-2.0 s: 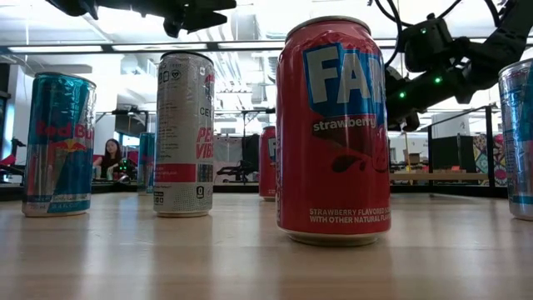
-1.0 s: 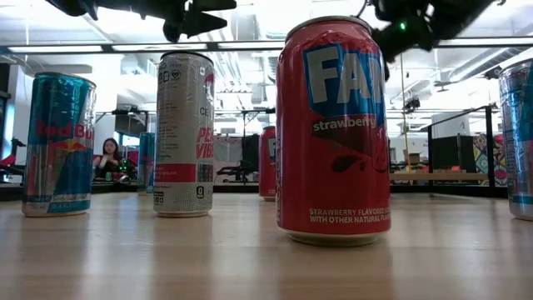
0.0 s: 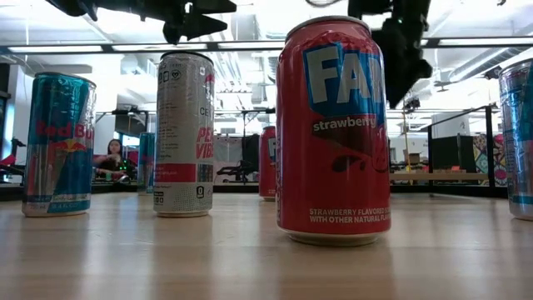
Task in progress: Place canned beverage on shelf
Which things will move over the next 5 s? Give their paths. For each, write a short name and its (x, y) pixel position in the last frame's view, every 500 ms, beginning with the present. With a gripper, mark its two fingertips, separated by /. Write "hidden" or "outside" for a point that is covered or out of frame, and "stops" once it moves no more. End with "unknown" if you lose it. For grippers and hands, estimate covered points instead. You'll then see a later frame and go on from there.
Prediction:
robot's right gripper: (386, 105)/(392, 108) (380, 112)/(380, 112) (374, 112)/(374, 112) (378, 109)/(378, 109) (356, 109)/(356, 109) (367, 116)/(367, 116) (379, 116)/(379, 116) (387, 105)/(387, 105) (390, 114)/(390, 114) (390, 112)/(390, 112) (383, 116)/(383, 116)

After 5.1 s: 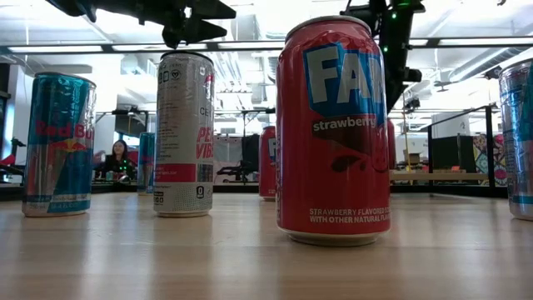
blue Red Bull can: (149, 163) (149, 163) (149, 163) (149, 163) (149, 163) (149, 163) (149, 163) (149, 163) (149, 163) (149, 163) (156, 149)
robot's left gripper: (226, 32)/(233, 17) (225, 32)/(233, 17) (226, 31)/(233, 15) (220, 29)/(231, 20) (183, 74)/(193, 74) (164, 91)/(179, 93) (149, 102)/(170, 104) (150, 116)/(170, 123) (148, 131)/(169, 141) (141, 135)/(161, 146) (145, 138)/(164, 147)
robot's right gripper: (384, 117)/(384, 117) (381, 106)/(381, 106) (370, 104)/(370, 104) (353, 88)/(353, 88) (345, 65)/(345, 65) (344, 65)/(344, 65) (344, 65)/(344, 65) (344, 66)/(344, 66) (343, 71)/(343, 71) (340, 77)/(340, 77) (340, 78)/(340, 78)

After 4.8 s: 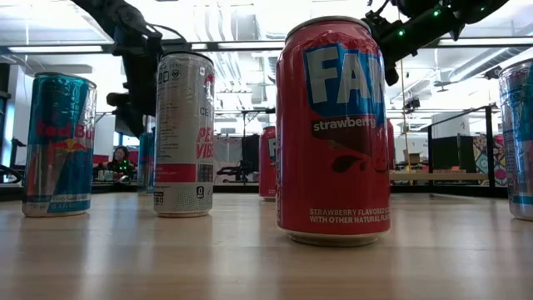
blue Red Bull can: (149, 163) (167, 127) (185, 91) (208, 53) (242, 32) (254, 41) (253, 42) (253, 41) (264, 36) (270, 17) (270, 6)
robot's left gripper: (143, 138)/(163, 148) (148, 140)/(162, 146) (157, 108)/(170, 111) (197, 30)/(204, 19) (226, 15)/(234, 2) (237, 21)/(246, 10) (237, 21)/(246, 10) (237, 19)/(247, 8) (234, 7)/outside outside (247, 16)/(257, 0)
robot's right gripper: (340, 79)/(340, 79) (339, 77)/(339, 77) (337, 73)/(337, 73) (317, 38)/(317, 38) (295, 21)/(295, 21) (281, 21)/(281, 24) (261, 22)/(263, 38) (246, 35)/(248, 48) (265, 37)/(266, 43) (264, 1)/(267, 10) outside/(265, 4)

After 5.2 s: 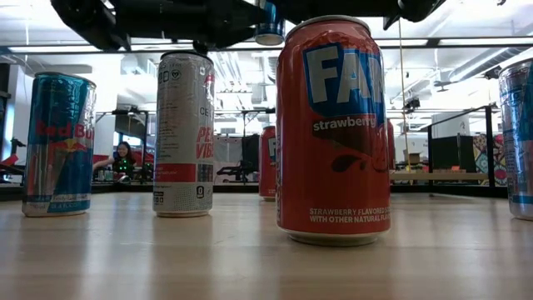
blue Red Bull can: (270, 6) (270, 7) (270, 7) (265, 20) (261, 22) (259, 18) (266, 20) (274, 21) (293, 22) (318, 24) (345, 38)
robot's left gripper: (256, 31)/(268, 18) (271, 30)/(284, 21) (271, 31)/(280, 25) (263, 43)/(272, 39) (258, 45)/(268, 42) (257, 40)/(267, 37) (256, 41)/(266, 38) (254, 41)/(269, 36) (247, 27)/(262, 19) (239, 16)/(252, 7) (235, 10)/outside
robot's right gripper: outside/(265, 4) outside/(265, 6) outside/(265, 9) outside/(265, 10) outside outside outside outside outside/(287, 10) (306, 1)/(307, 12) (333, 13)/(336, 23)

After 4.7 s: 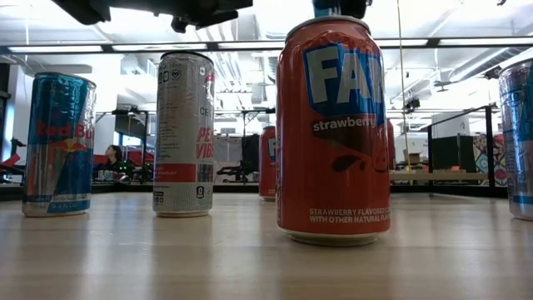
blue Red Bull can: (327, 26) (356, 46) (382, 64) (407, 81) (427, 98) (428, 122) (428, 131) (430, 136) (433, 139) stops
robot's right gripper: (317, 8)/(319, 18) (346, 20)/(349, 29) (370, 35)/(377, 41) (392, 63)/(399, 66) (411, 76)/(423, 79) (410, 104)/(423, 106) (410, 109)/(425, 110) (414, 114)/(429, 115) (418, 120)/(434, 121) (412, 119)/(435, 120) (404, 94)/(427, 96)

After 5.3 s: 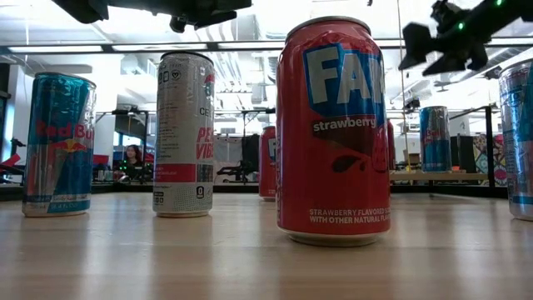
blue Red Bull can: (435, 139) (435, 139) (435, 139) (435, 139) (435, 139) (433, 139) (427, 140) (419, 140) (415, 141) stops
robot's right gripper: (399, 70)/(420, 74) (380, 63)/(394, 72) (426, 95)/(429, 94) (442, 93)/(442, 93) (451, 101)/(451, 101) (452, 109)/(452, 109) (445, 112)/(445, 112) (439, 112)/(439, 112) (427, 112)/(427, 112) (412, 99)/(412, 99) (403, 103)/(403, 103)

